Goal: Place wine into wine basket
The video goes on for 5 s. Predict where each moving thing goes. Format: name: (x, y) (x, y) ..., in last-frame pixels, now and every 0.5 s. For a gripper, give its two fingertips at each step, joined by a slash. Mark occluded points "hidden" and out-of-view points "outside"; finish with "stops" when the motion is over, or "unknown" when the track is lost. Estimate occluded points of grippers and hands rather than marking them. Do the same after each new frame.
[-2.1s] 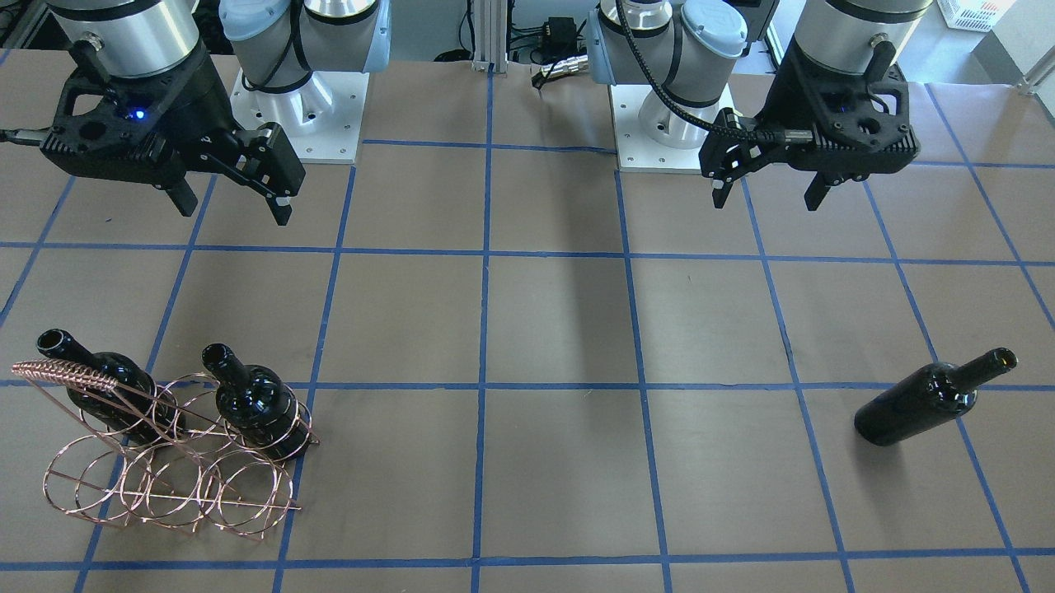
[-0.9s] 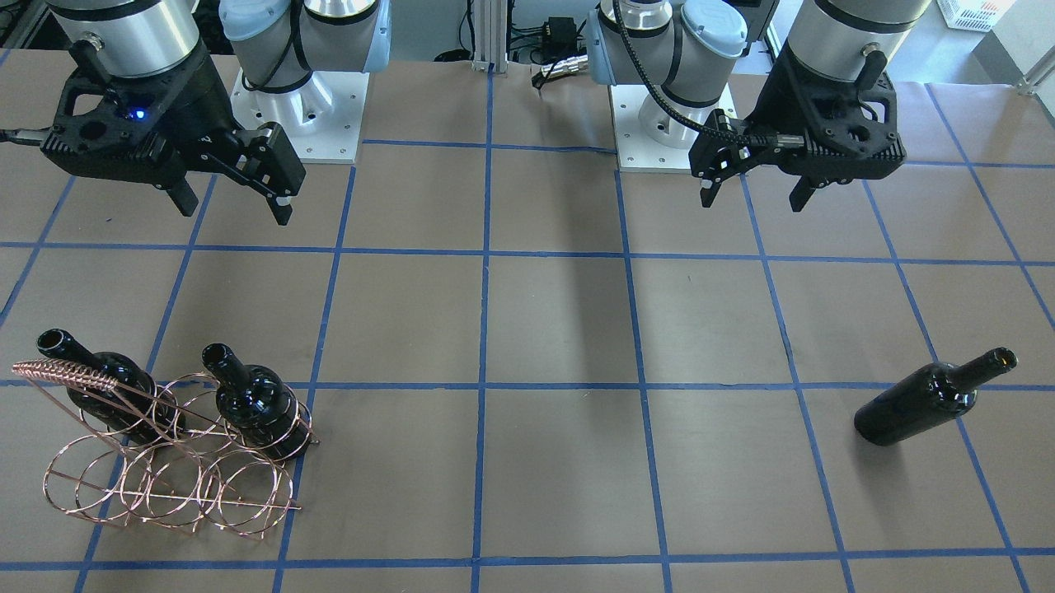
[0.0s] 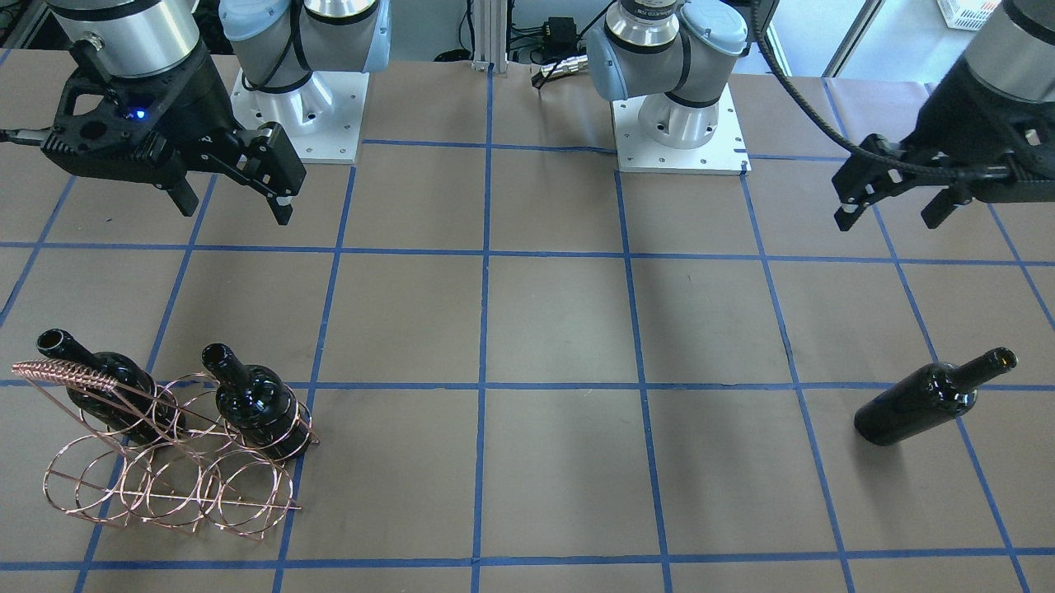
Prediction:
dark wine bottle: (926, 400) (926, 400) (926, 400) (926, 400) (926, 400) (926, 400) (926, 400) (926, 400) (917, 398) (903, 396) (847, 383)
robot's left gripper: (922, 223)/(841, 226) (1005, 257)/(931, 264) (1043, 327)/(971, 335) (1043, 356)/(976, 362) (1021, 366)/(957, 372) (1003, 369)/(944, 374) (992, 372)/(945, 375) (990, 376)/(949, 378) (983, 377)/(954, 378) (983, 372)/(960, 371) (910, 355)/(883, 356)

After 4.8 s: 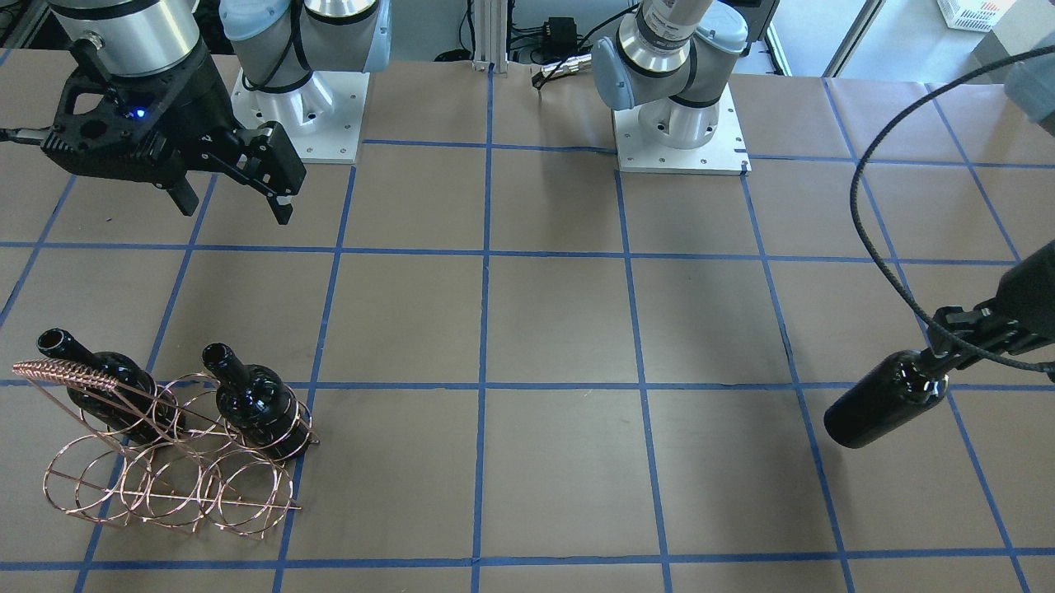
dark wine bottle: (893, 394) (759, 364) (652, 335) (609, 308) (567, 281) (565, 270) (563, 260) stops
robot's left gripper: (949, 362)/(924, 362) (805, 331)/(779, 332) (671, 294)/(645, 294) (605, 266)/(581, 266) (590, 247)/(567, 246) (586, 233)/(564, 232) (583, 223)/(561, 222) (584, 221)/(562, 220) (583, 224)/(561, 223) (581, 225)/(557, 223) (596, 219)/(543, 216)

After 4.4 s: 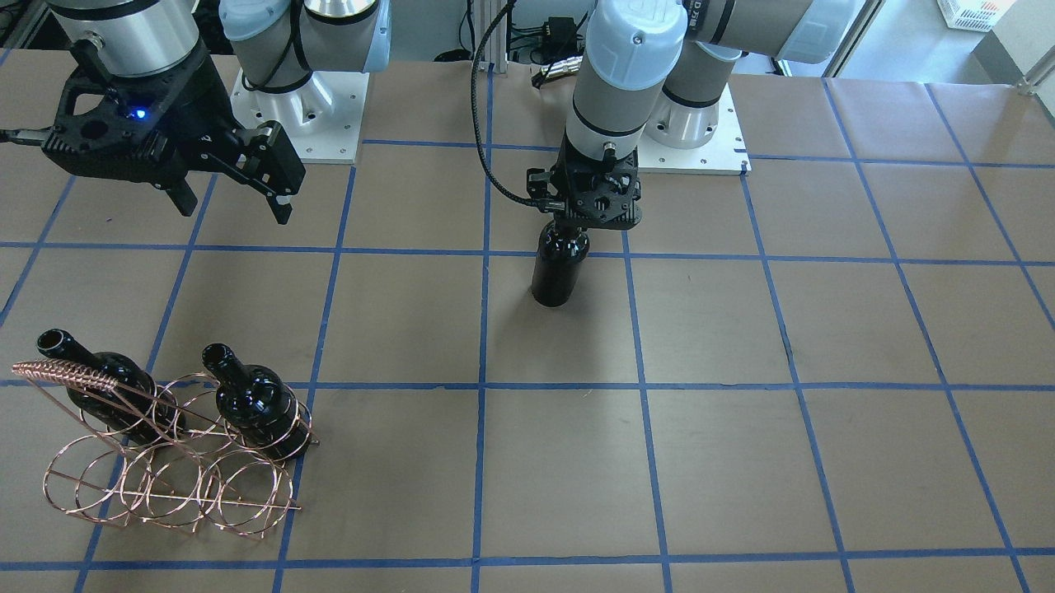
robot's left gripper: (581, 225)/(558, 223) (592, 222)/(546, 219) (623, 196)/(550, 191) (727, 213)/(644, 213) (816, 235)/(734, 241) (841, 233)/(757, 236) (888, 237)/(805, 239) (892, 236)/(809, 237) (884, 235)/(802, 235) stops
robot's right gripper: (279, 214)/(190, 205) (280, 214)/(190, 205) (280, 214)/(191, 205) (282, 215)/(194, 206) (286, 214)/(199, 206) (365, 214)/(280, 208) (483, 217)/(404, 207) (583, 204)/(512, 191) (602, 218)/(539, 206) (594, 218)/(541, 208) (573, 214)/(551, 209)

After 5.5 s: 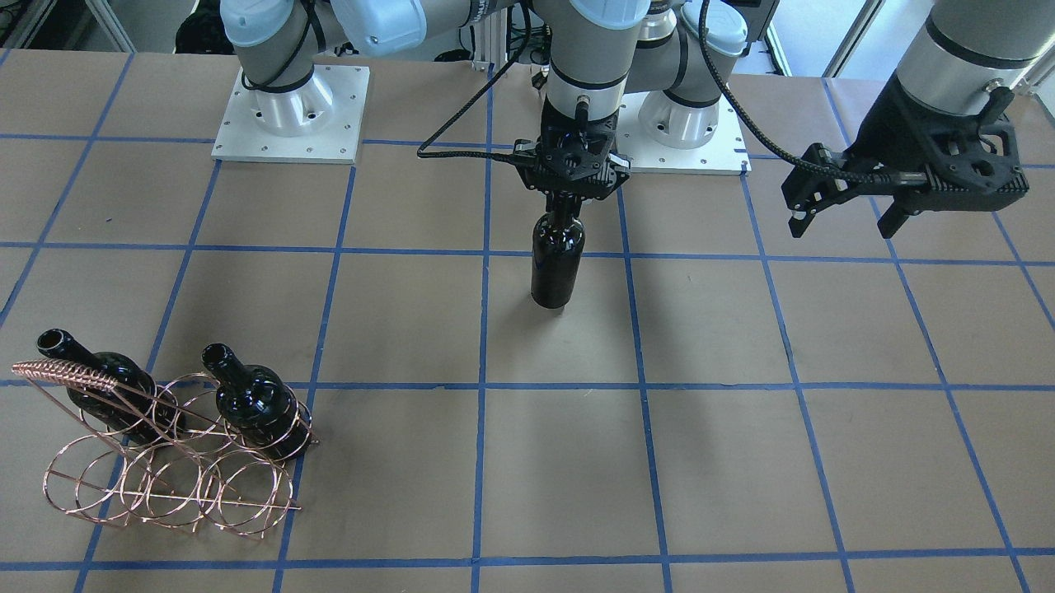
dark wine bottle: (557, 254) (433, 259) (302, 268) (173, 289) (154, 343) (146, 374) (150, 376) (158, 382) (167, 388) (176, 395) (184, 399)
robot's left gripper: (878, 233)/(796, 232) (876, 232)/(794, 232) (847, 232)/(766, 231) (767, 212)/(685, 213) (759, 197)/(678, 198) (758, 198)/(677, 199) stops
robot's right gripper: (570, 210)/(547, 206) (467, 202)/(440, 199) (272, 201)/(239, 201) (132, 214)/(93, 215) (99, 276)/(59, 278) (100, 313)/(60, 317) (106, 323)/(68, 327) (110, 331)/(72, 336) (128, 345)/(92, 349) (137, 351)/(101, 356) (147, 333)/(68, 343)

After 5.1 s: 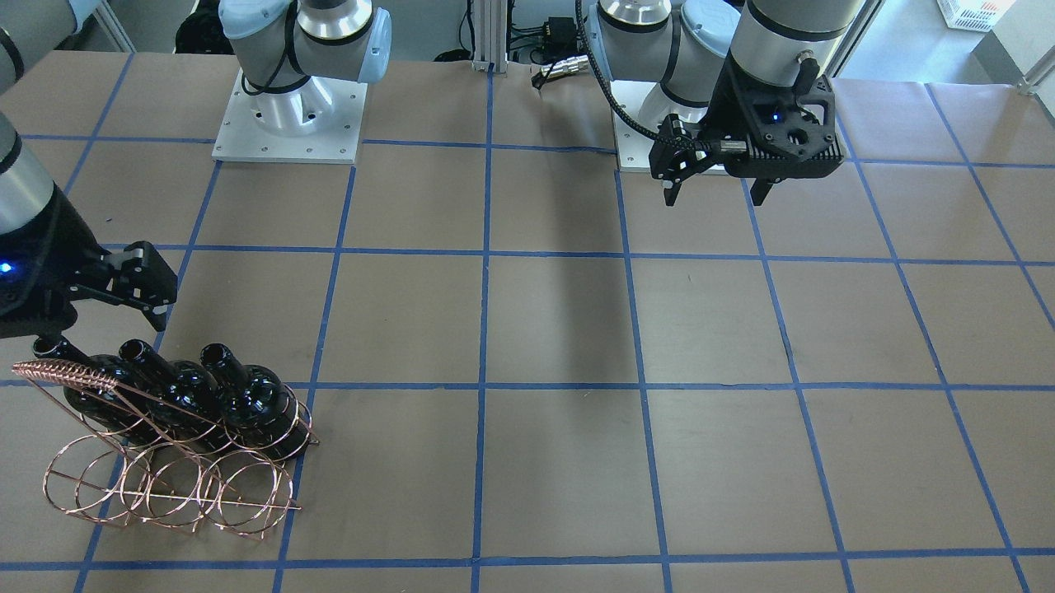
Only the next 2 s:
robot's right gripper: (149, 319)/(53, 330) (180, 219)/(74, 221) (280, 178)/(183, 173) (312, 178)/(220, 173) (316, 178)/(226, 171)

